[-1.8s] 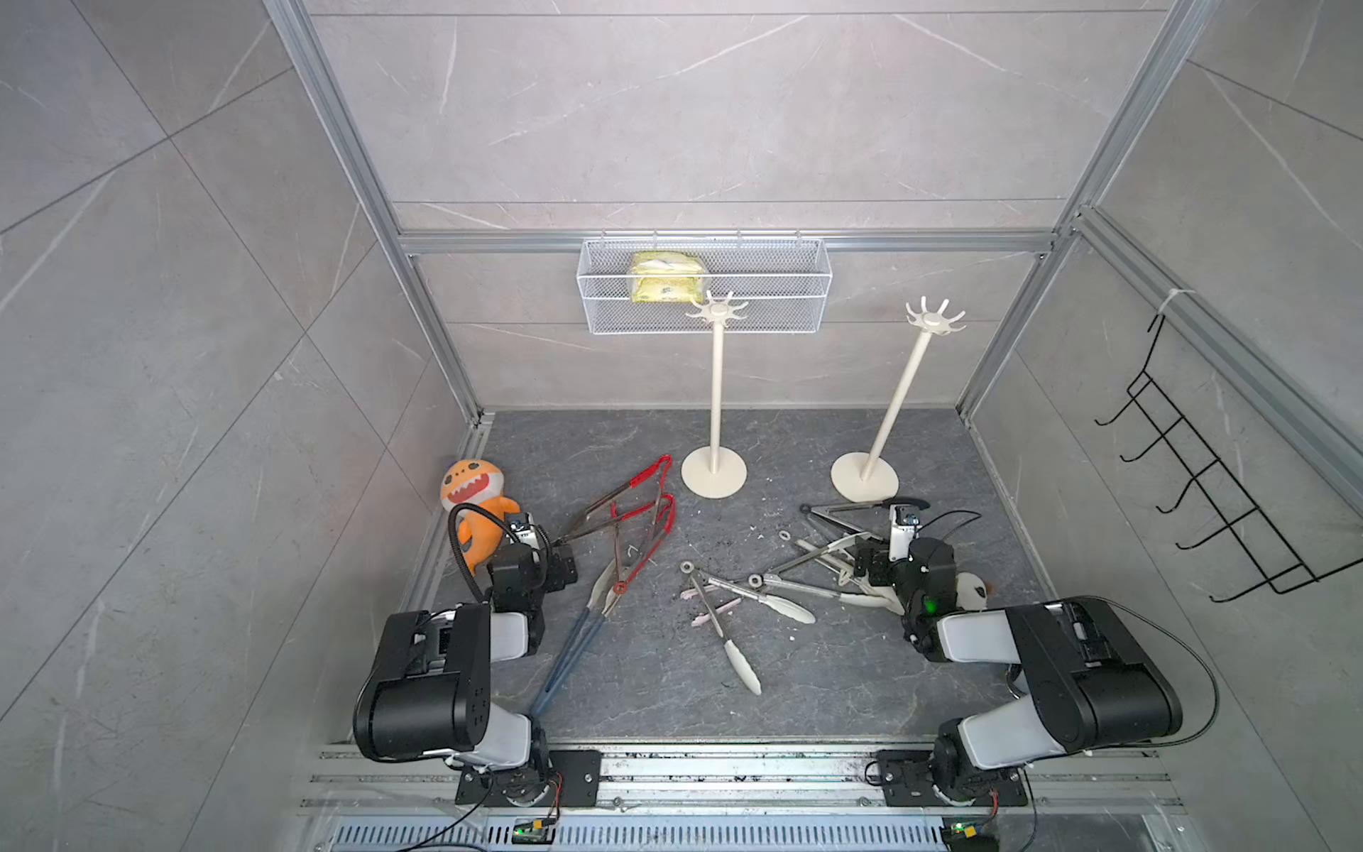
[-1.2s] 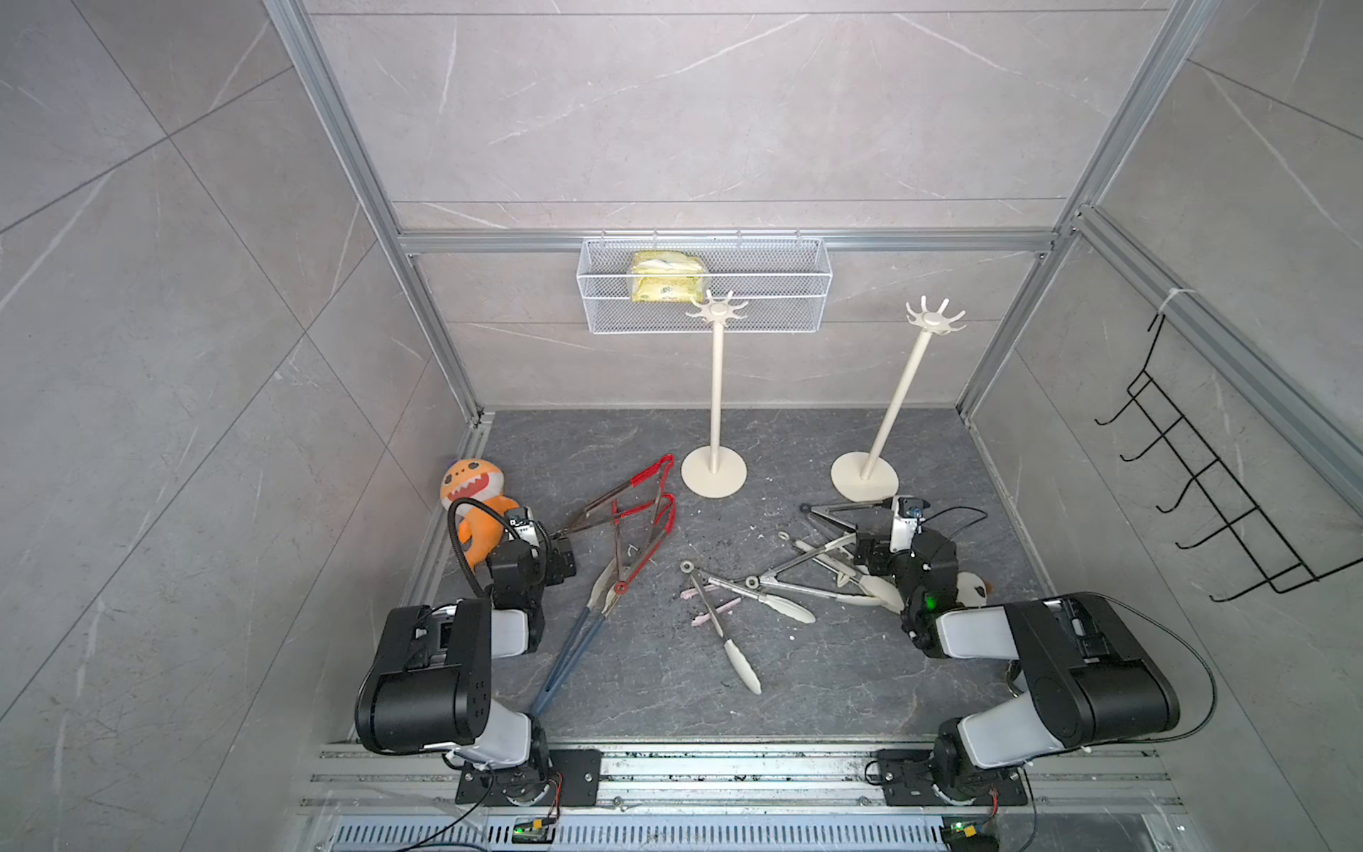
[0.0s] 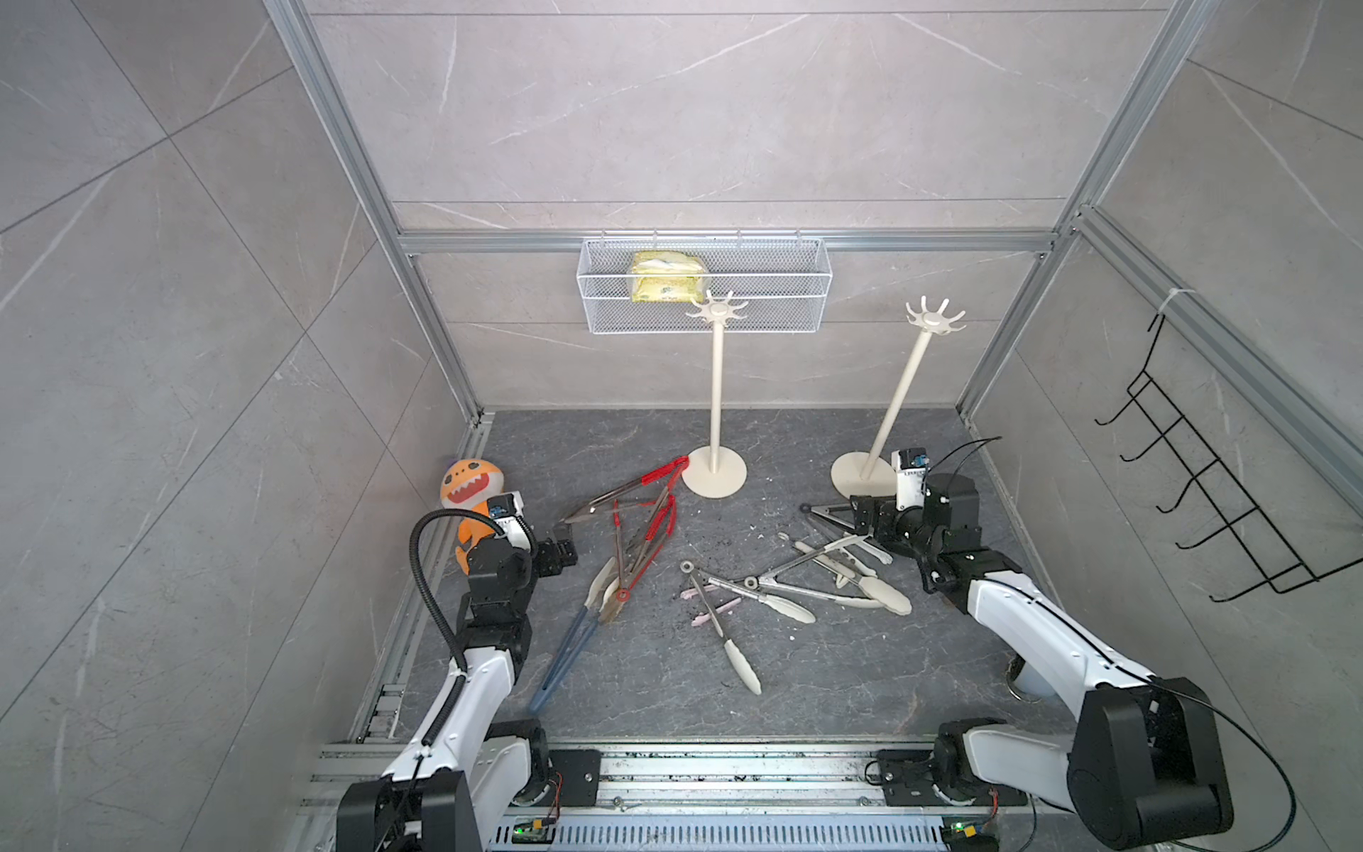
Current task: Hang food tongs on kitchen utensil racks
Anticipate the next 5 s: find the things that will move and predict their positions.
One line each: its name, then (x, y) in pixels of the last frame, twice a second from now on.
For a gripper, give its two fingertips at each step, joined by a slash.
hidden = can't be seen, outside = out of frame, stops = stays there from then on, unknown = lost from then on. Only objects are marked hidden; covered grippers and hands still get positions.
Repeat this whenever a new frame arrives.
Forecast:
red-handled steel tongs: (643, 552) (642, 558) (641, 560) (641, 560) (641, 560) (641, 560) (642, 560) (645, 547) (645, 524) (633, 494) (645, 490)
red-tipped tongs: (628, 530) (633, 539) (635, 543) (635, 543) (635, 543) (635, 543) (635, 543) (635, 543) (630, 541) (603, 537) (602, 540)
robot's left gripper: (514, 527)/(567, 518) (496, 536)/(555, 525) (530, 512)/(580, 500) (573, 514)/(607, 497) (594, 523)/(619, 499) (609, 535)/(628, 510) (645, 556)/(660, 533) (656, 537)/(659, 532) (653, 525)/(655, 523) (639, 508)/(641, 507) (656, 500)/(657, 499)
robot's right gripper: (851, 499)/(903, 496) (844, 529)/(892, 531) (832, 537)/(881, 539) (825, 546)/(873, 545) (813, 552)/(861, 548) (805, 552)/(853, 546) (799, 554)/(846, 547) stops

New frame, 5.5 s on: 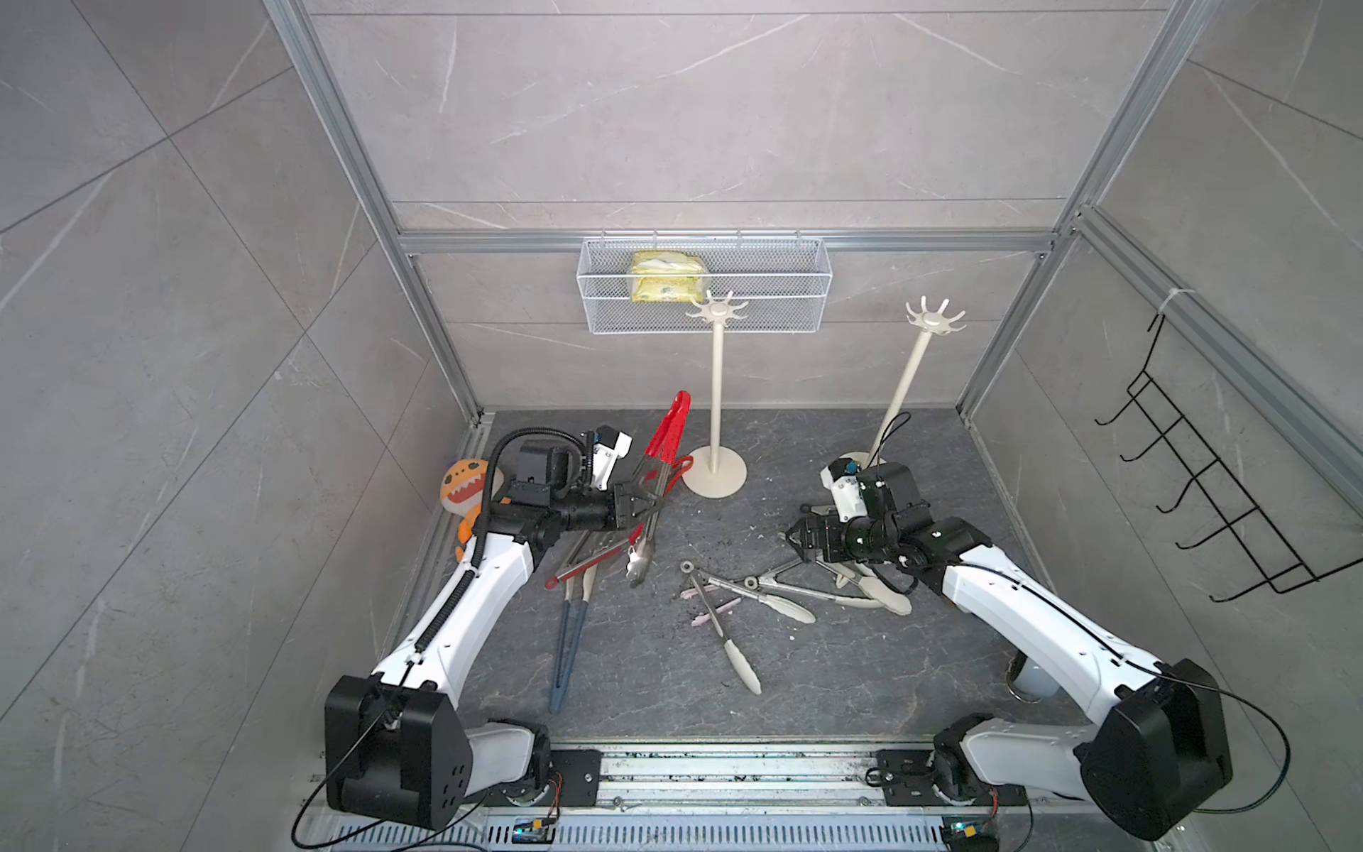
red-handled steel tongs: (658, 486) (653, 480) (649, 465) (650, 439) (660, 407) (665, 396) (673, 391) (681, 386) stops
robot's left gripper: (662, 504)/(663, 503) (656, 503)/(658, 503) (655, 491)/(658, 492) (657, 473)/(660, 473) (669, 438)/(672, 439) (680, 427)/(683, 428) (688, 421)/(691, 422) (690, 418)/(693, 419) (692, 426)/(695, 427) stops

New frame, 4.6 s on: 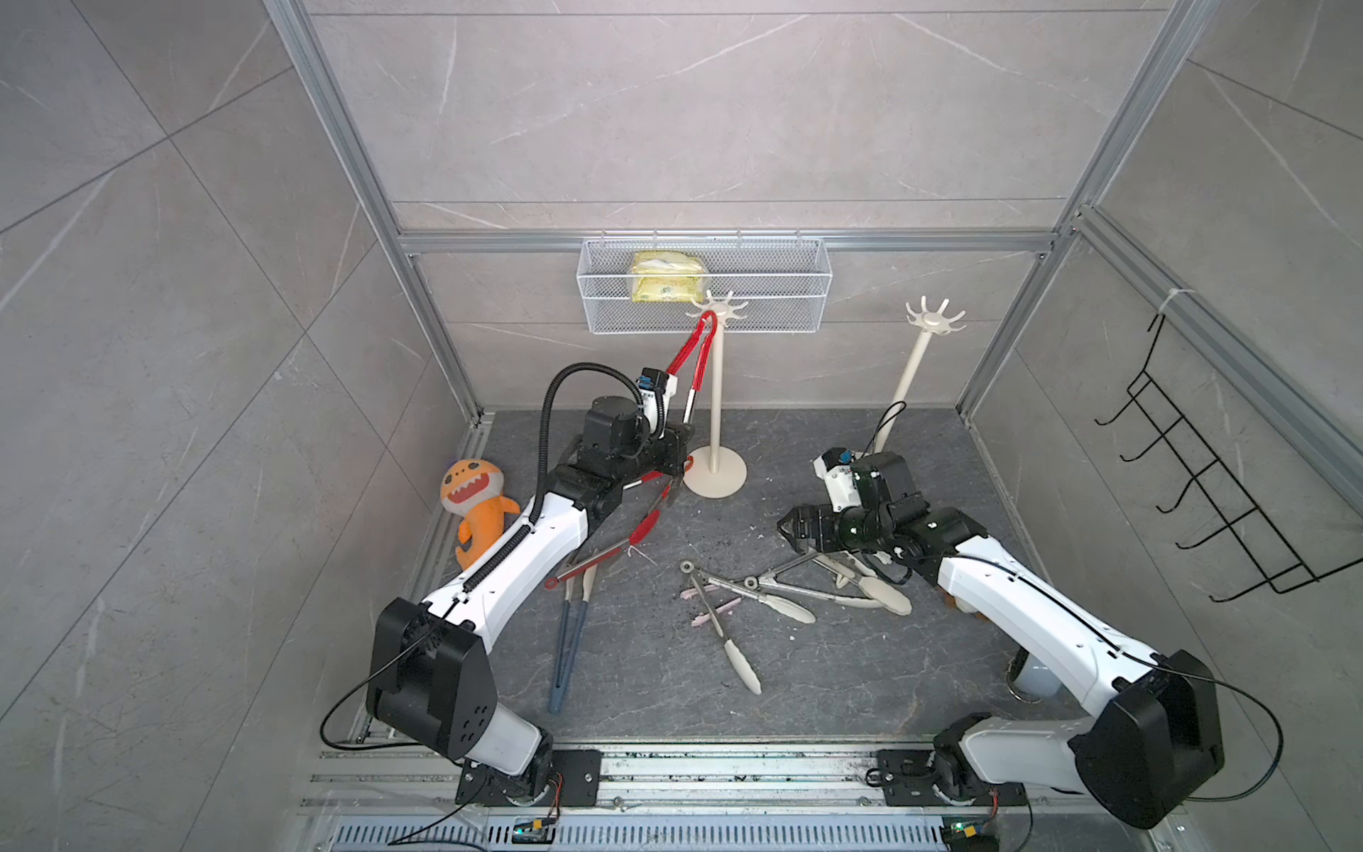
robot's left gripper: (692, 430)/(695, 430) (688, 433)/(696, 435) (674, 436)/(705, 445) (649, 427)/(700, 438) (590, 492)/(646, 490) (591, 572)/(643, 561) (584, 588)/(634, 576) (575, 596)/(624, 585) (568, 605)/(618, 595) stops
robot's right gripper: (779, 526)/(825, 522) (779, 530)/(825, 525) (780, 532)/(826, 527) (785, 536)/(832, 532) (784, 556)/(829, 550) (769, 619)/(807, 605) (734, 663)/(772, 640) (721, 652)/(751, 634) (720, 647)/(744, 634) (721, 649)/(738, 638) (722, 645)/(731, 640)

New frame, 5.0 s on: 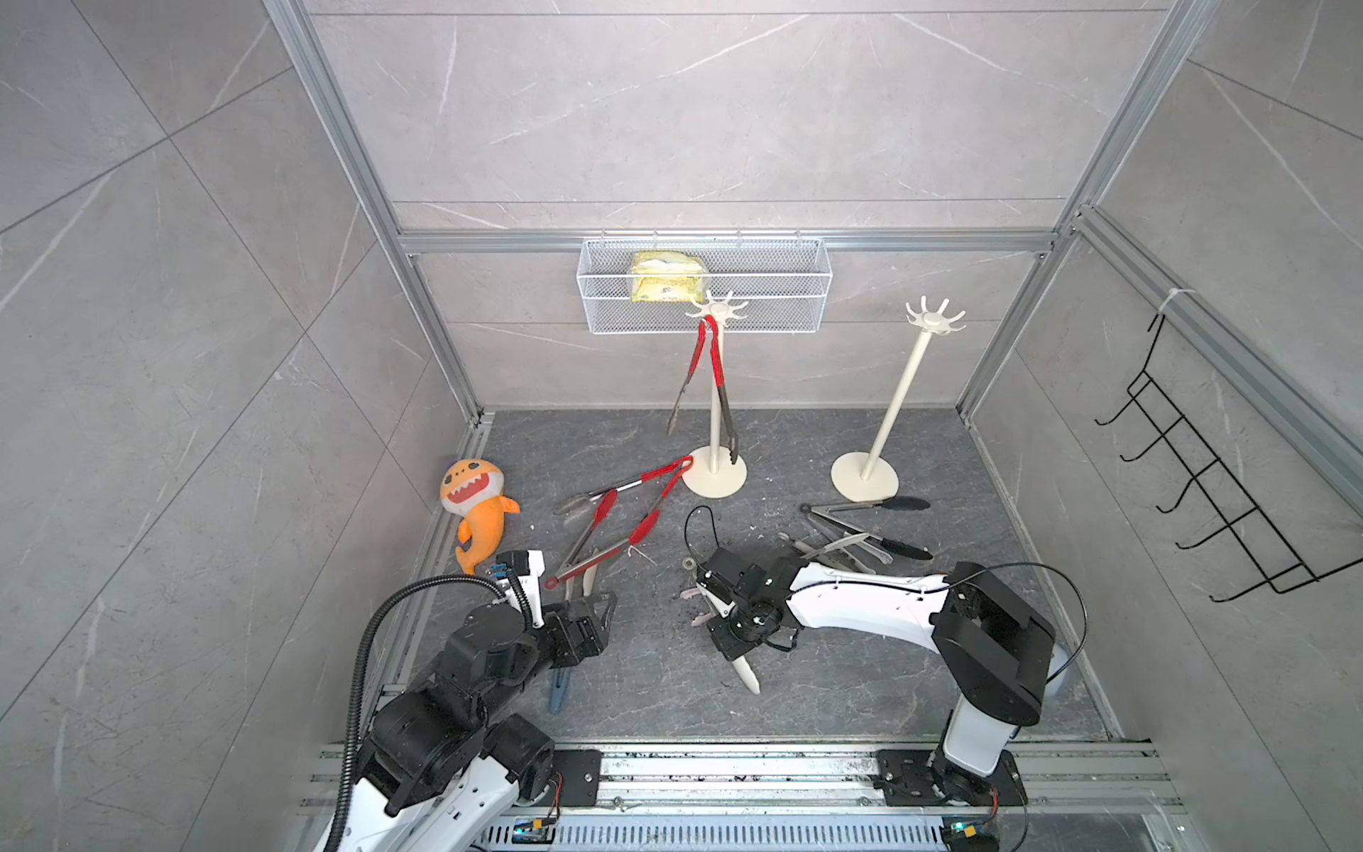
white-tipped steel tongs: (735, 616) (726, 626) (724, 618) (722, 601) (720, 585) (720, 554) (733, 500) (749, 437) (744, 402) stops
robot's left gripper: (565, 606)/(614, 596) (565, 604)/(614, 594) (571, 597)/(620, 586) (572, 589)/(622, 579) (580, 578)/(630, 571) (556, 560)/(613, 560) (556, 561)/(613, 561) (561, 567)/(617, 567) stops
robot's right gripper: (722, 645)/(731, 640) (728, 646)/(732, 643) (728, 636)/(732, 633) (724, 620)/(729, 617) (721, 604)/(725, 601) (719, 577)/(723, 574) (733, 523)/(738, 521) (746, 456)/(750, 455) (737, 420)/(742, 420) stops

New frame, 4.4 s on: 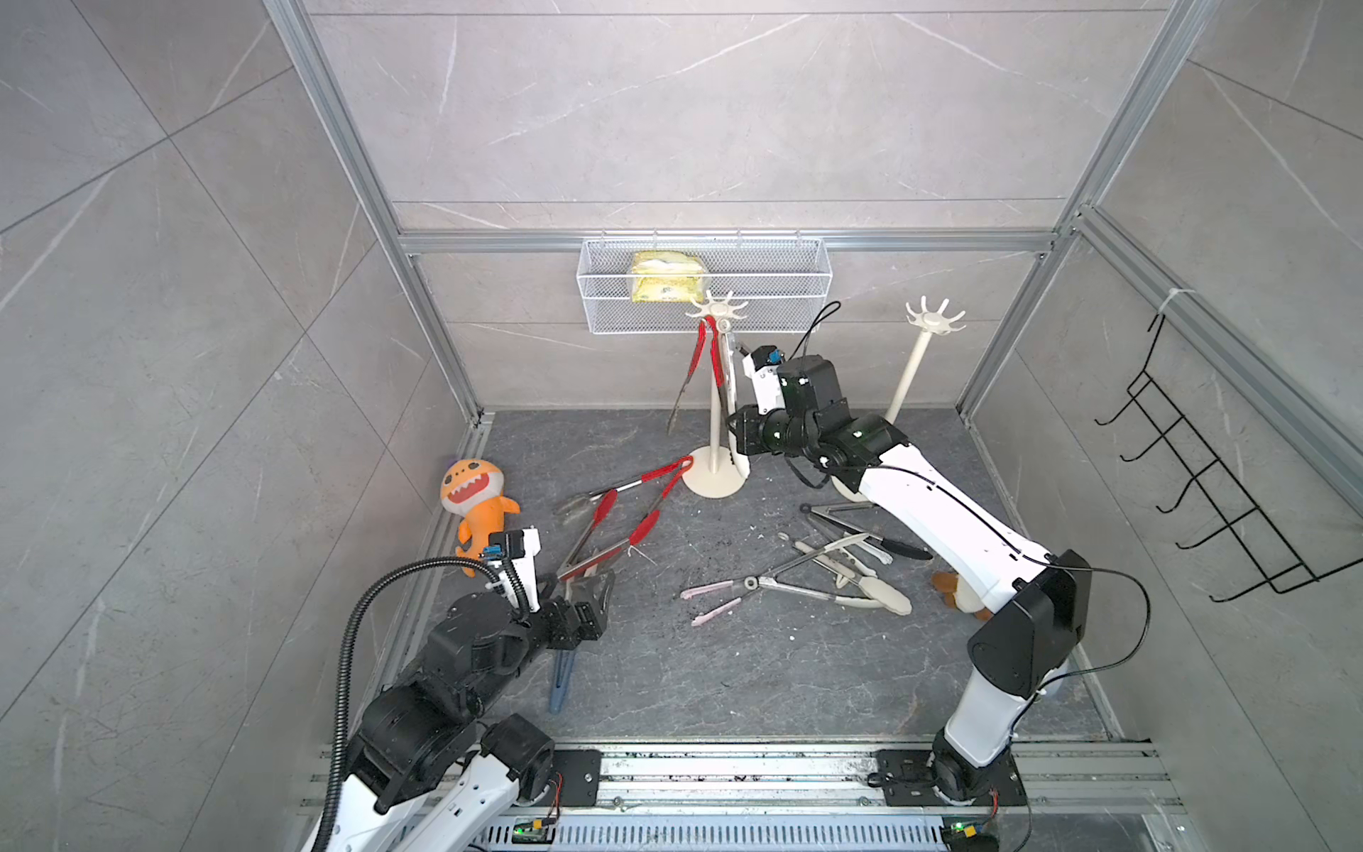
blue-handled tongs: (571, 628) (571, 628) (571, 628) (571, 628) (571, 628) (571, 628) (571, 628) (571, 630) (576, 629) (588, 626) (600, 623)
robot's left gripper: (557, 575)/(613, 573) (556, 577)/(612, 574) (554, 576)/(610, 572) (552, 578)/(608, 571) (555, 590)/(609, 572) (558, 612)/(611, 587) (561, 636)/(610, 612) (564, 644)/(599, 625) (567, 649)/(596, 633) (584, 645)/(596, 639) (603, 625)/(610, 621)
robot's right gripper: (728, 421)/(733, 421) (729, 419)/(734, 419) (730, 422)/(734, 421) (723, 421)/(740, 419) (719, 445)/(756, 440) (730, 479)/(770, 471) (733, 513)/(773, 504) (725, 537)/(764, 526) stops

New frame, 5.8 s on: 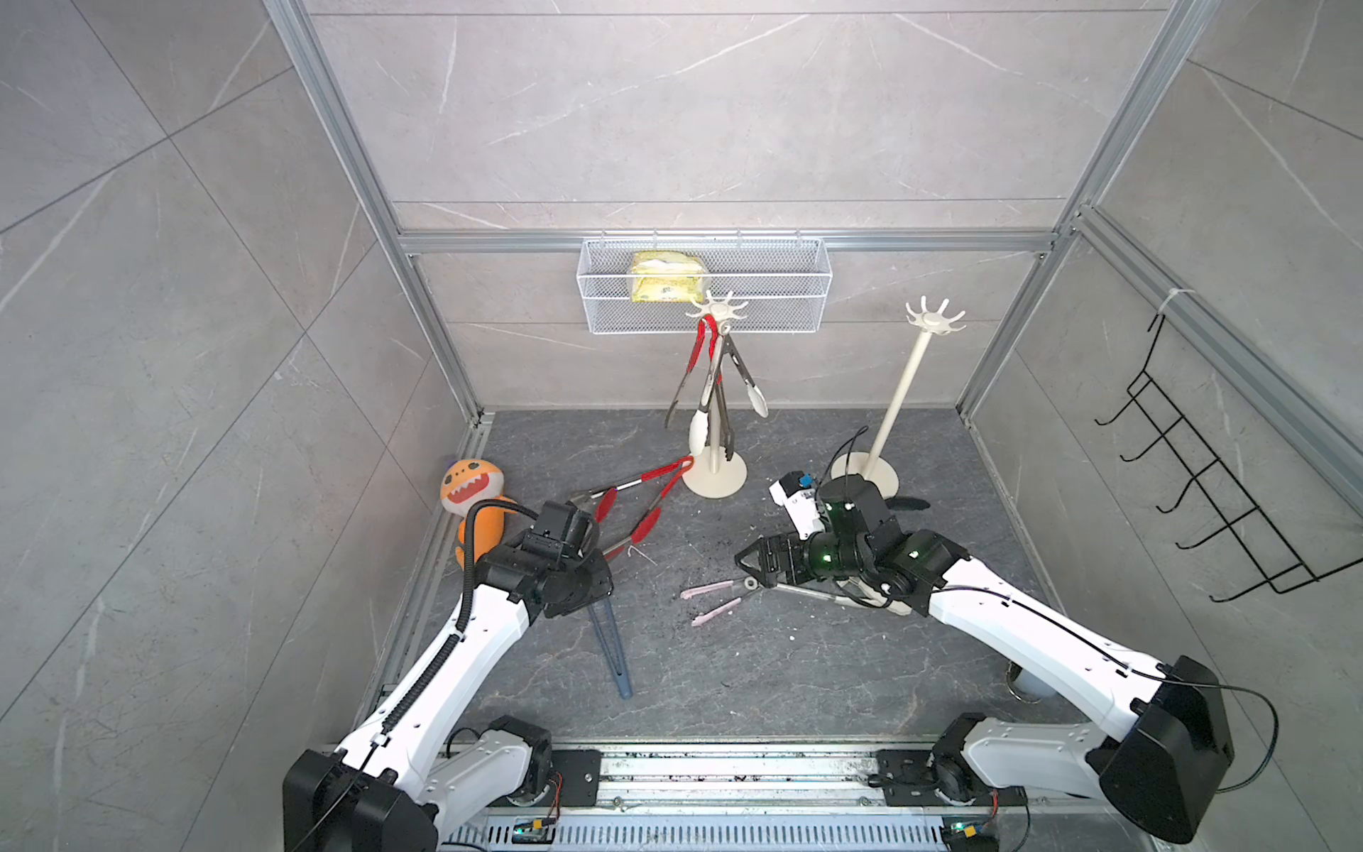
blue-handled tongs: (603, 622) (603, 622) (604, 622) (612, 623) (637, 624) (671, 624) (684, 611) stops
robot's left gripper: (586, 591)/(608, 581) (586, 634)/(603, 622) (590, 629)/(602, 620) (605, 620)/(609, 616) (633, 624)/(635, 620) (665, 627)/(667, 622) (687, 616)/(698, 577) (670, 564)/(709, 537) (666, 581)/(701, 609) (661, 601)/(677, 629) (661, 608)/(672, 632)
robot's right gripper: (737, 560)/(777, 549) (736, 562)/(776, 551) (737, 566)/(777, 555) (737, 566)/(776, 555) (738, 572)/(776, 558) (749, 576)/(788, 562) (756, 576)/(797, 563) (761, 566)/(804, 554) stops

